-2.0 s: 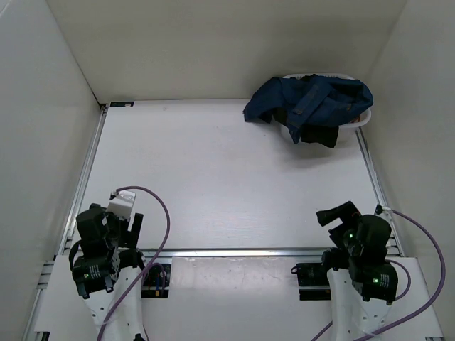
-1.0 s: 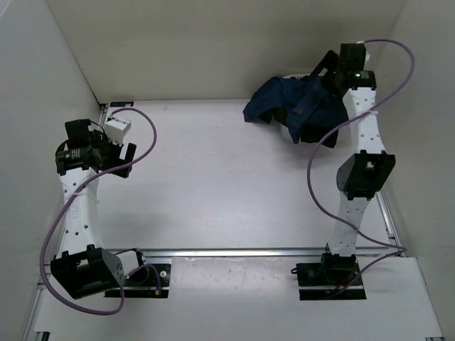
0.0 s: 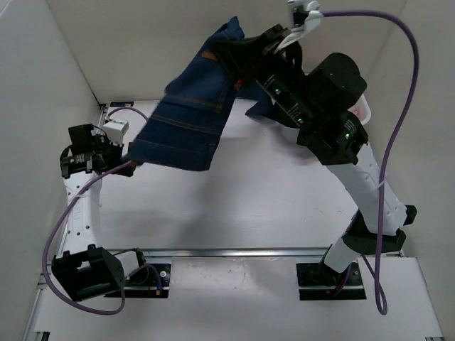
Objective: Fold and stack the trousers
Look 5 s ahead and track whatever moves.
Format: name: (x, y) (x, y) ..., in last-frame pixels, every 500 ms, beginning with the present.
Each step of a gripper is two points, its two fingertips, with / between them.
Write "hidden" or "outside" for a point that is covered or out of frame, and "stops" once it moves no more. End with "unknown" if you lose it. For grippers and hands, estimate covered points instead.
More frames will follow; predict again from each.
dark blue jeans: (206, 107) (215, 182) (239, 185) (240, 185) (236, 183) (220, 184) (238, 206) (238, 205) (236, 198) (231, 186) (230, 185)
robot's left gripper: (112, 160)/(135, 166) (103, 156)/(127, 163) (137, 188)/(153, 202) (177, 220)/(184, 237) (175, 219)/(175, 219) (130, 111)/(130, 111) (138, 127)/(155, 137) (137, 186)/(152, 195) (146, 194)/(146, 194) (99, 184)/(111, 188) (144, 193)/(158, 196)
robot's right gripper: (214, 39)/(214, 39) (249, 113)/(249, 113) (277, 145)/(300, 150) (230, 213)/(252, 203) (247, 203)/(250, 202) (273, 179)/(274, 179) (316, 211)/(316, 211) (319, 210)/(320, 210) (316, 202)/(317, 202) (314, 159)/(314, 159) (306, 168)/(306, 168)

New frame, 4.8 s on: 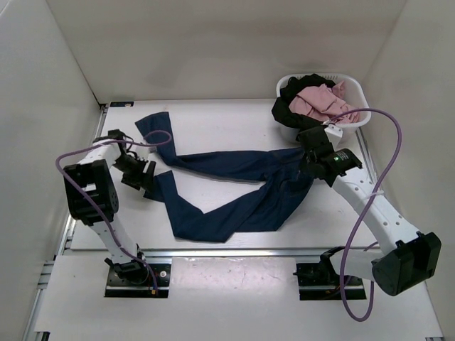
dark blue jeans: (230, 185) (230, 185) (228, 159) (238, 185) (233, 192) (234, 191) (235, 191) (235, 193) (235, 195) (229, 199) (227, 200)
robot's left gripper: (141, 189)/(153, 192) (150, 193)/(150, 193) (90, 184)/(90, 184) (85, 217)/(85, 217) (79, 177)/(79, 177) (105, 173)/(112, 169) (93, 186)/(110, 184) (96, 186)/(106, 185) (94, 203)/(94, 203) (85, 228)/(86, 228) (66, 166)/(89, 170)
robot's right gripper: (306, 168)/(307, 168) (309, 167)/(310, 167) (336, 152)/(337, 152) (332, 210)/(333, 211) (330, 223)/(330, 223) (332, 212)/(332, 212) (332, 212)/(332, 212) (327, 206)/(345, 225) (327, 223)/(338, 243) (340, 237)/(340, 239) (363, 195)/(375, 220)

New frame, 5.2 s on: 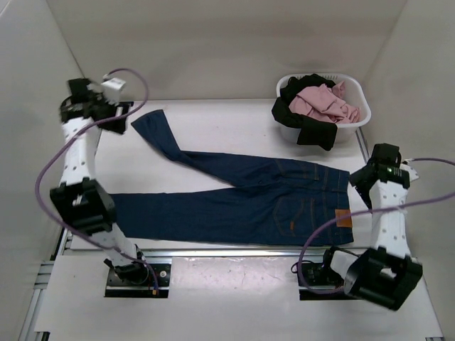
robot's left gripper: (106, 121)/(126, 128) (163, 127)/(179, 133) (168, 139)/(168, 139) (157, 155)/(168, 158) (155, 135)/(172, 139) (144, 135)/(162, 139) (158, 140)/(158, 140) (137, 105)/(154, 111) (142, 137)/(159, 140) (153, 143)/(153, 143) (135, 113)/(135, 113)
robot's right gripper: (357, 187)/(371, 208) (345, 176)/(360, 193) (343, 170)/(356, 185) (337, 178)/(339, 180) (336, 178)/(338, 180) (335, 179)/(339, 183) (330, 172)/(339, 182) (329, 171)/(338, 181) (330, 174)/(340, 184) stops

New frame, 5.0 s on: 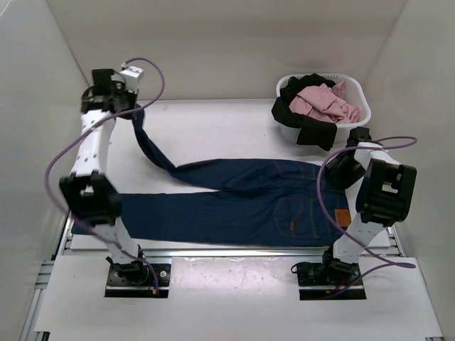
dark blue jeans: (227, 202) (225, 203) (225, 203) (225, 203) (223, 205) (221, 195) (220, 204) (218, 208) (217, 205) stops
robot's left gripper: (135, 113)/(135, 113) (121, 196)/(125, 196) (98, 179)/(118, 177) (97, 186)/(116, 183) (110, 182)/(110, 182) (101, 137)/(101, 137) (101, 189)/(101, 189) (101, 189)/(101, 189) (101, 189)/(101, 189) (92, 170)/(92, 170) (85, 191)/(85, 191)
robot's right gripper: (328, 176)/(340, 187) (327, 174)/(339, 187) (329, 169)/(341, 182) (328, 157)/(341, 171) (335, 178)/(337, 180) (344, 168)/(344, 168) (331, 220)/(340, 235) (336, 202)/(345, 222) (337, 207)/(338, 211) (343, 200)/(343, 200) (343, 218)/(343, 218)

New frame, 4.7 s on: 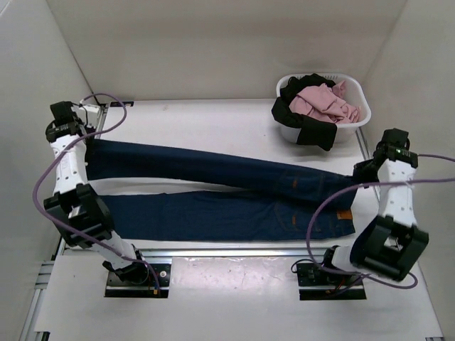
dark blue jeans: (215, 197) (218, 207) (218, 215) (213, 209) (214, 211) (215, 215) (215, 215) (215, 215) (215, 215) (215, 215) (216, 211)
robot's left gripper: (84, 151)/(85, 151) (93, 212)/(94, 212) (71, 196)/(71, 196) (72, 166)/(72, 166) (87, 212)/(94, 215) (63, 202)/(82, 211) (91, 219)/(95, 220) (66, 195)/(66, 195) (77, 234)/(78, 234) (49, 192)/(64, 213) (91, 228)/(104, 239)
robot's right gripper: (355, 180)/(355, 180) (339, 227)/(339, 227) (346, 219)/(346, 219) (344, 217)/(344, 217) (340, 222)/(344, 235) (326, 173)/(337, 181) (302, 184)/(312, 190) (311, 214)/(311, 214) (318, 218)/(318, 218) (315, 193)/(317, 195) (308, 210)/(309, 211)

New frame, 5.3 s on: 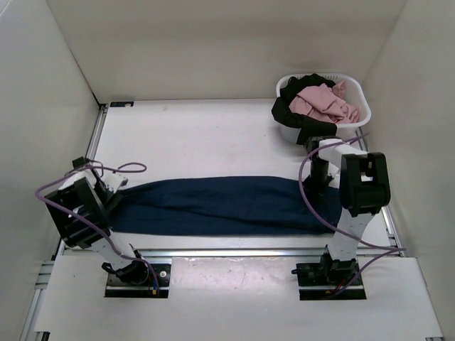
dark blue jeans: (218, 207) (227, 185) (227, 185) (227, 185) (228, 185) (229, 185) (229, 185) (229, 185) (229, 184) (233, 181) (231, 186)
robot's left gripper: (92, 211)/(106, 220) (97, 179)/(112, 189) (100, 199)/(115, 210) (98, 195)/(103, 198) (97, 189)/(97, 189) (99, 199)/(113, 210) (100, 194)/(112, 204) (103, 200)/(115, 211) (107, 205)/(107, 205) (95, 158)/(95, 158) (98, 196)/(98, 196)
robot's right gripper: (311, 204)/(312, 205) (318, 169)/(324, 172) (326, 183)/(338, 194) (323, 186)/(336, 199) (337, 187)/(337, 187) (340, 180)/(340, 180) (339, 181)/(339, 181) (340, 181)/(340, 181) (340, 181)/(340, 181) (344, 162)/(344, 162) (344, 177)/(344, 177)

